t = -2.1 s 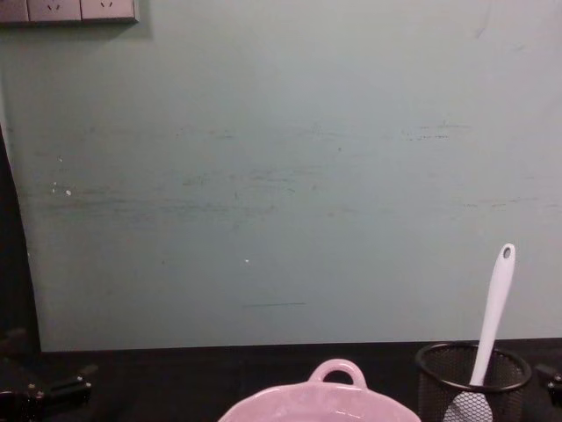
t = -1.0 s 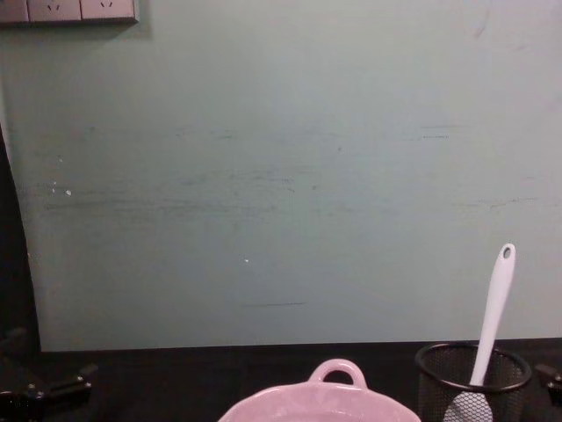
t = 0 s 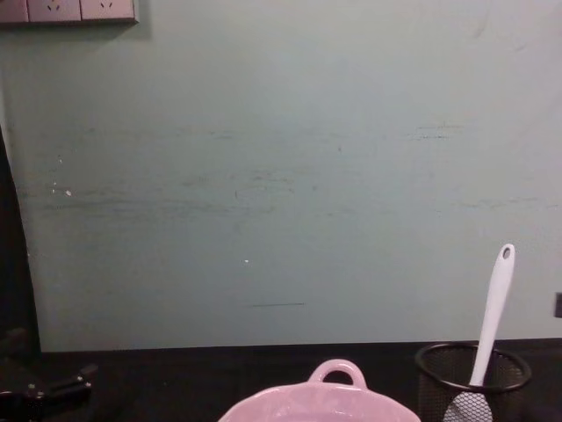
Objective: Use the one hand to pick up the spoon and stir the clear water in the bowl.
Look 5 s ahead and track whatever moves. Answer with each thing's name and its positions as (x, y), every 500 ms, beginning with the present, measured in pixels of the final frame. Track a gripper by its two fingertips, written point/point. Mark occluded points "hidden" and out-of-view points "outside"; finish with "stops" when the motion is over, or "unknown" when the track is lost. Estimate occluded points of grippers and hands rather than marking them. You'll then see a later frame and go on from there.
white silicone spatula: (483, 348) (483, 348) (483, 348) (483, 348) (483, 348) (483, 347) (488, 328) (495, 296) (488, 221) (439, 240) (381, 286)
robot's right gripper: outside (507, 284)/(556, 310) (460, 272)/(507, 289) (451, 274)/(497, 289) (456, 275)/(491, 287) (470, 279)/(483, 284) (475, 280)/(482, 283) (482, 224)/(488, 225) (481, 135)/(487, 136) (385, 107)/(392, 109) (339, 209)/(344, 208)

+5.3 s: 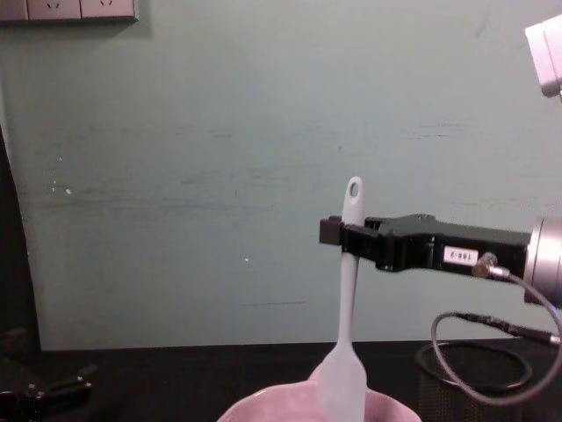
white silicone spatula: (346, 313) (312, 346) (272, 359) (258, 339) (306, 329) (320, 344) (293, 349) (293, 341) (316, 340) (289, 352) (287, 355)
robot's right gripper: (326, 230)/(331, 227) (297, 273)/(303, 268) (238, 286)/(244, 281) (223, 258)/(231, 253) (278, 254)/(285, 249) (306, 262)/(313, 258) (251, 278)/(259, 274) (270, 261)/(278, 257) (319, 263)/(326, 260) (289, 289)/(296, 285) (250, 271)/(258, 268)

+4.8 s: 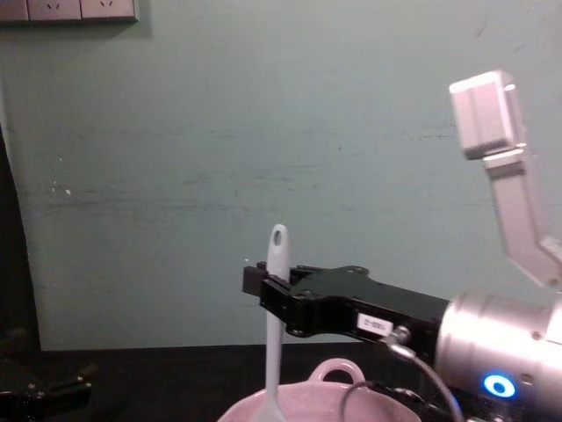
white silicone spatula: (272, 359) (310, 350) (331, 348) (289, 363) (296, 340) (335, 338) (319, 367) (292, 372) (329, 333) (350, 349) (283, 366)
robot's right gripper: (250, 277)/(259, 274) (283, 254)/(291, 252) (313, 272)/(320, 268) (258, 280)/(267, 277) (267, 259)/(275, 255) (318, 258)/(326, 254) (290, 290)/(299, 286) (240, 291)/(249, 287) (305, 255)/(313, 252) (321, 269)/(330, 265) (254, 287)/(263, 284)

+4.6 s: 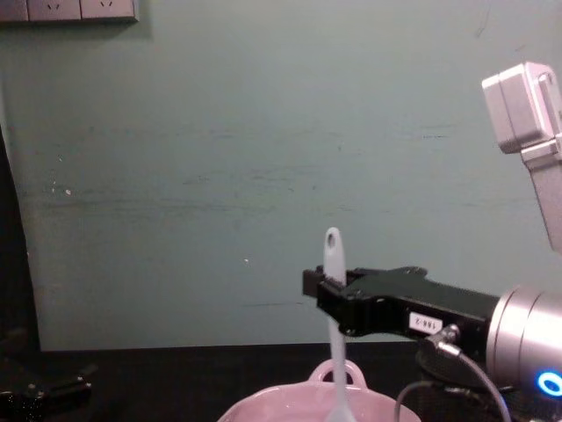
white silicone spatula: (338, 362) (270, 367) (289, 343) (337, 348) (288, 389) (281, 349) (338, 340) (321, 368) (276, 369) (300, 359) (324, 349)
robot's right gripper: (310, 280)/(318, 277) (245, 283)/(254, 280) (263, 266)/(272, 263) (308, 269)/(317, 266) (250, 307)/(259, 302) (252, 271)/(260, 267) (312, 263)/(320, 259) (291, 282)/(299, 278) (242, 288)/(251, 285) (305, 261)/(313, 258) (314, 260)/(323, 257)

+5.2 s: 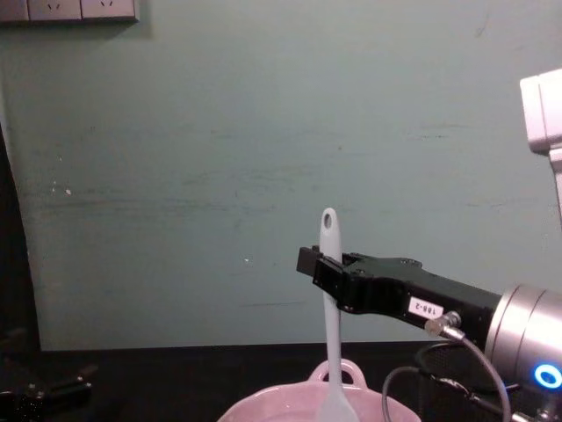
white silicone spatula: (334, 345) (385, 292) (436, 240) (491, 213) (495, 256) (497, 310) (495, 321) (494, 331) (492, 341) (487, 343) (488, 348)
robot's right gripper: (305, 258)/(313, 256) (321, 216)/(328, 216) (395, 141)/(402, 143) (496, 127)/(504, 131) (503, 176)/(511, 180) (504, 224)/(513, 228) (492, 258)/(501, 261) (491, 260)/(500, 263) (495, 263)/(504, 266) (489, 268)/(498, 271) (486, 267)/(498, 271)

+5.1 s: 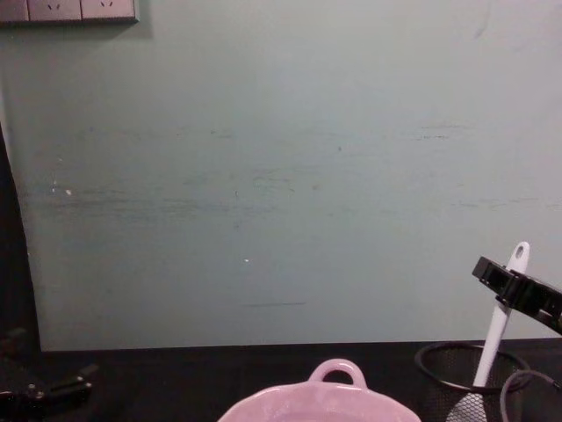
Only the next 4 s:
white silicone spatula: (488, 349) (495, 353) (503, 355) (512, 357) (520, 360) stops
robot's right gripper: (482, 265)/(501, 272) (466, 259)/(513, 276) (459, 257)/(522, 280) (488, 260)/(555, 280) (538, 273)/outside outside outside outside outside

